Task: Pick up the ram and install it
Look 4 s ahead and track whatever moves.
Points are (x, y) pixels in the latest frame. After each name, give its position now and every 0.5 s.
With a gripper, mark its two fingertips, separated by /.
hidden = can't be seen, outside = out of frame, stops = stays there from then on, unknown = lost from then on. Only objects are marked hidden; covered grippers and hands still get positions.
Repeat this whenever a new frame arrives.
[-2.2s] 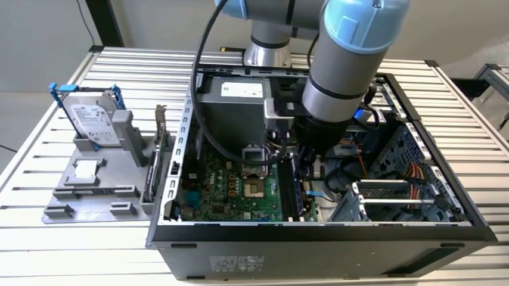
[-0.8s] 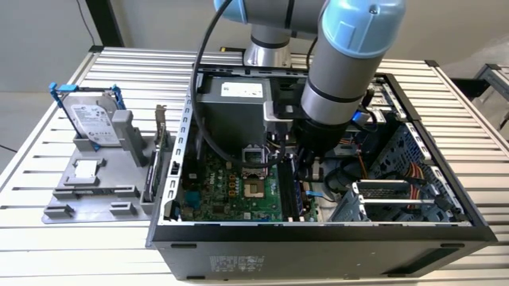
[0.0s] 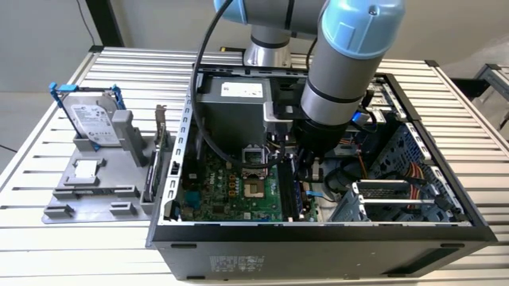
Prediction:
gripper: (299, 179)/(299, 179) (299, 177)/(299, 177) (301, 173)/(301, 173) (302, 169)/(302, 169) (304, 165)/(304, 165) (305, 162)/(305, 162) (306, 158)/(306, 158) (308, 153)/(308, 153) (309, 150)/(309, 150)

